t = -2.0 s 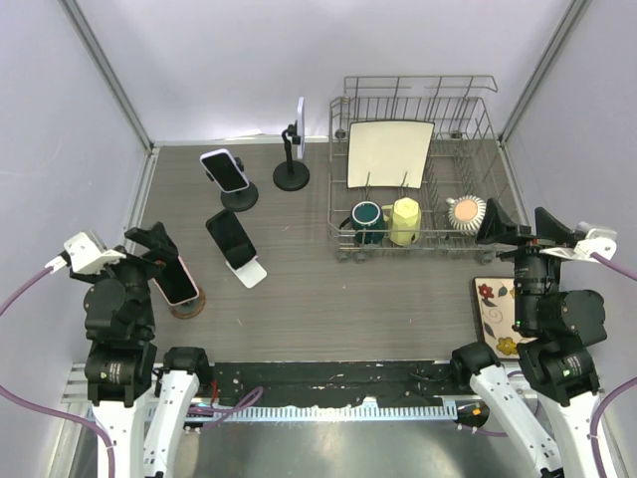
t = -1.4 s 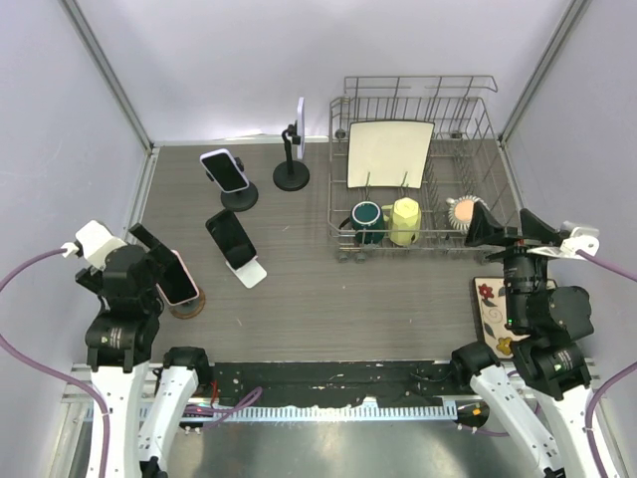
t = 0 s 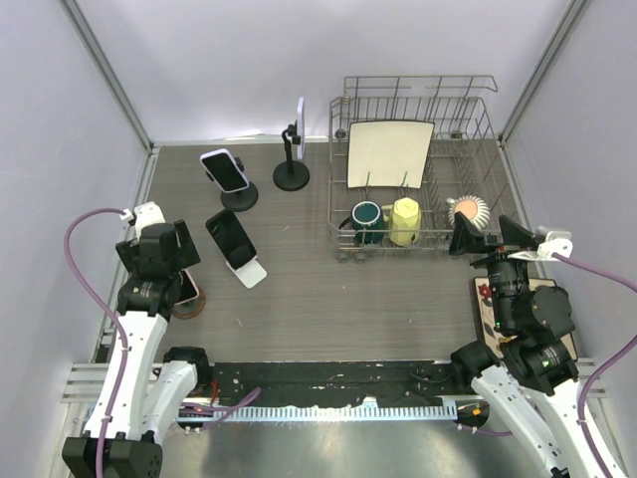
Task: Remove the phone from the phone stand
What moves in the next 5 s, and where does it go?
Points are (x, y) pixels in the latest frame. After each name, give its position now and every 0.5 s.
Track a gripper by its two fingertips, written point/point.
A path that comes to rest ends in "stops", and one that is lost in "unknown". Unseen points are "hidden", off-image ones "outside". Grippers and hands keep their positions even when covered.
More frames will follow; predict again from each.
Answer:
phone in pink case: (174, 278) (174, 278) (175, 277) (182, 274) (198, 267) (214, 260) (248, 258) (285, 268) (288, 271) (296, 279) (367, 296)
robot's left gripper: (144, 264)/(181, 249) (145, 264)/(182, 250) (149, 262)/(183, 250) (152, 261)/(183, 250) (145, 258)/(177, 246) (161, 243)/(191, 229) (218, 243)/(241, 229) (262, 251)/(287, 241) (268, 254)/(293, 245) (265, 249)/(291, 242) (213, 232)/(250, 228)
robot's right gripper: (458, 212)/(499, 214) (457, 212)/(499, 215) (457, 212)/(499, 215) (456, 212)/(498, 214) (448, 211)/(489, 212) (402, 218)/(437, 205) (366, 229)/(388, 216) (304, 280)/(322, 267) (289, 287)/(304, 274) (295, 283)/(297, 281) (365, 314)/(369, 314)

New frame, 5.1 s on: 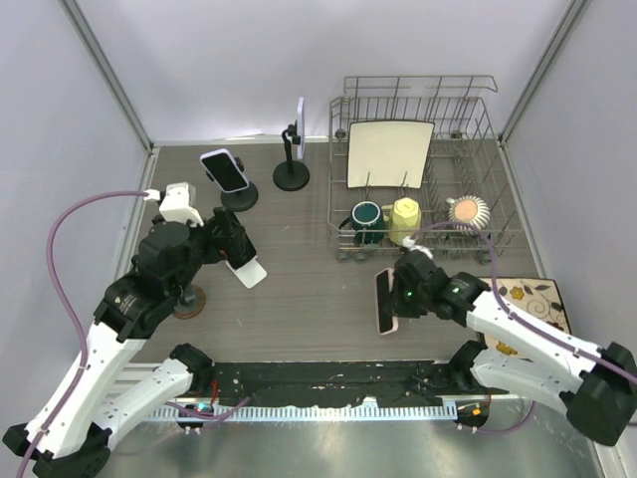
phone in pink case: (386, 301) (412, 304) (423, 306) (426, 307) stops
black phone: (231, 238) (231, 238) (231, 238) (231, 238) (231, 238) (231, 238) (231, 238) (231, 238) (230, 237) (232, 234) (256, 220)
robot's left gripper: (205, 231)/(244, 227) (194, 234)/(234, 229) (192, 234)/(233, 229) (195, 232)/(236, 228) (198, 230)/(239, 226) (196, 230)/(232, 215) (200, 230)/(233, 213) (204, 230)/(236, 213) (208, 230)/(235, 216) (205, 227)/(233, 212) (227, 202)/(256, 190)
robot's right gripper: (388, 310)/(391, 310) (413, 310)/(417, 311) (413, 303)/(436, 309) (410, 300)/(444, 309) (409, 265)/(444, 277) (411, 249)/(445, 256) (402, 250)/(437, 250) (396, 249)/(431, 247) (392, 248)/(426, 245) (390, 248)/(423, 244) (373, 256)/(399, 245)

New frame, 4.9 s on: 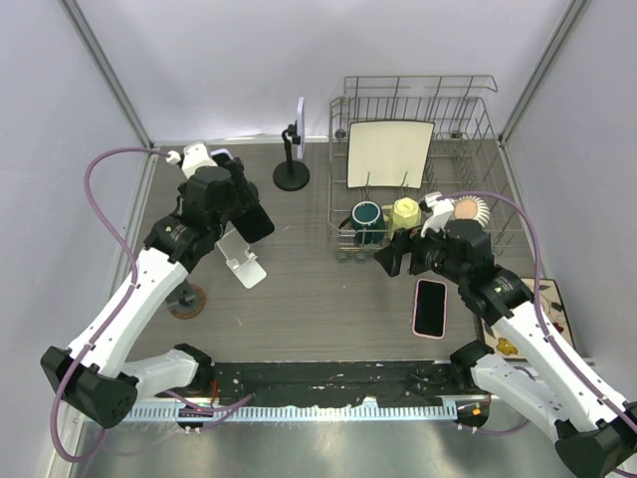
black phone: (249, 216) (303, 251) (322, 267) (341, 282) (362, 299) (391, 304) (389, 301) (395, 307) (395, 307) (395, 307) (406, 306)
robot's left gripper: (222, 201)/(251, 188) (283, 230)/(312, 224) (305, 243)/(333, 240) (306, 245)/(333, 242) (256, 226)/(290, 219) (227, 238)/(262, 228) (218, 244)/(253, 235) (216, 242)/(254, 235) (219, 240)/(258, 235) (218, 233)/(259, 228) (218, 233)/(258, 228)
robot's right gripper: (376, 255)/(403, 245) (344, 262)/(362, 249) (325, 269)/(334, 261) (334, 266)/(335, 266) (369, 299)/(371, 299) (397, 303)/(400, 304) (396, 300)/(399, 301) (392, 305)/(417, 316) (389, 288)/(416, 299) (342, 304)/(373, 306) (348, 302)/(380, 306)

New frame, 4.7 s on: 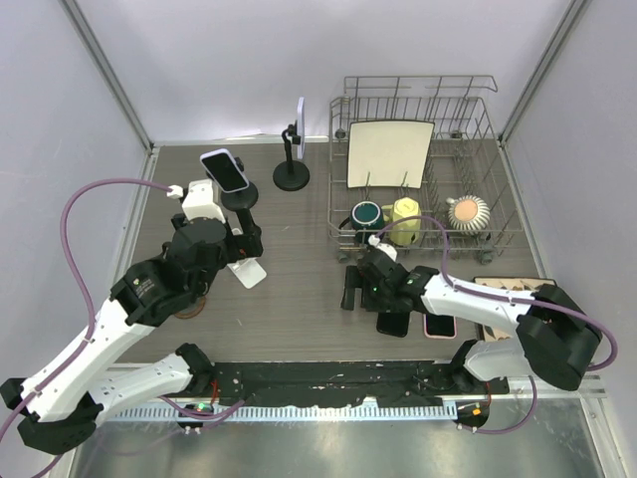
black phone: (395, 307) (413, 305) (419, 306) stops
white folding phone stand: (241, 259) (241, 259) (241, 259) (241, 259) (236, 254) (222, 241) (209, 228) stops
robot's left gripper: (218, 233)/(258, 228) (219, 233)/(260, 228) (247, 241)/(286, 240) (263, 276)/(297, 275) (267, 283)/(300, 282) (238, 269)/(268, 257) (212, 258)/(237, 239) (212, 238)/(239, 221) (198, 179)/(228, 163) (198, 164)/(228, 150) (205, 163)/(233, 154)
robot's right gripper: (344, 305)/(375, 307) (362, 300)/(395, 306) (368, 288)/(401, 294) (373, 276)/(405, 281) (381, 269)/(415, 274) (387, 265)/(422, 270) (389, 264)/(424, 269) (388, 266)/(423, 271) (387, 262)/(422, 267) stops

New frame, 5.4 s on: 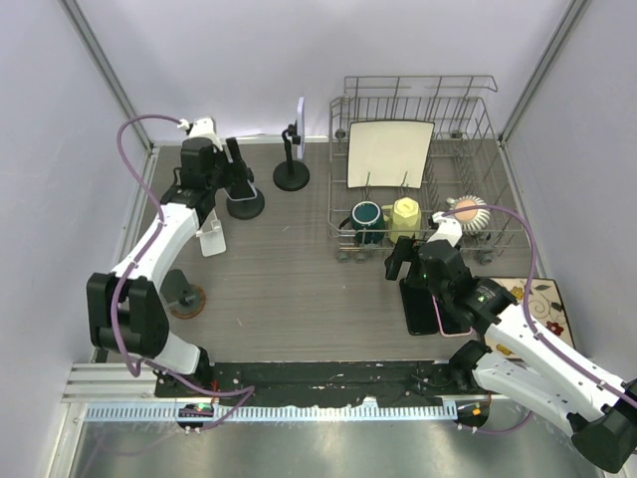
phone in lavender case: (235, 178) (260, 226) (282, 264) (296, 278) (301, 286) (306, 294) (307, 291) (312, 274) (311, 270) (307, 268) (305, 267)
black round-base phone stand: (243, 195) (270, 243) (294, 277) (307, 290) (315, 298) (322, 305) (322, 305) (328, 296) stops
robot's left gripper: (217, 170)/(244, 164) (241, 211)/(269, 212) (269, 246)/(295, 254) (281, 255)/(305, 267) (290, 263)/(309, 284) (303, 269)/(318, 291) (303, 262)/(319, 284) (289, 242)/(317, 258) (295, 244)/(330, 252) (293, 249)/(320, 253) (302, 250)/(314, 252)
robot's right gripper: (388, 261)/(422, 265) (376, 262)/(406, 261) (333, 285)/(355, 271) (314, 290)/(332, 272) (320, 299)/(336, 279) (311, 303)/(323, 281) (308, 298)/(313, 287) (316, 286)/(325, 276) (319, 281)/(327, 274) stops

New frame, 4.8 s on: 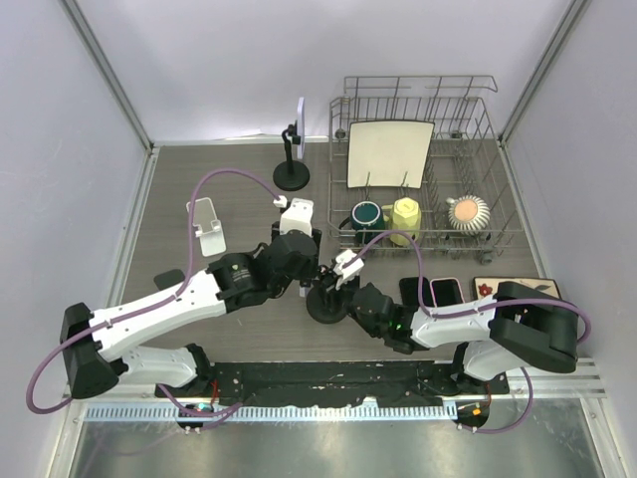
phone in lavender case: (305, 267) (305, 268) (305, 269) (305, 271) (306, 273) (288, 288) (279, 281) (267, 268) (257, 254) (248, 241) (273, 216)
black round-base phone stand: (325, 294) (325, 294) (324, 294) (325, 297) (327, 297) (354, 271) (350, 277) (332, 283) (314, 281) (296, 278) (295, 278)
robot's left gripper: (298, 249)/(316, 253) (308, 253)/(312, 254) (306, 259)/(311, 259) (304, 262)/(309, 263) (305, 264)/(310, 265) (289, 284)/(293, 286) (279, 273)/(284, 275) (258, 260)/(262, 261) (231, 253)/(236, 254) (241, 235)/(246, 236) (268, 210)/(273, 209)
robot's right gripper: (314, 280)/(324, 273) (315, 280)/(325, 273) (315, 281)/(324, 275) (314, 285)/(322, 278) (315, 286)/(324, 280) (351, 259)/(356, 258) (346, 266)/(351, 264) (315, 271)/(320, 267) (285, 263)/(289, 257) (300, 277)/(318, 256) (330, 253)/(356, 230)

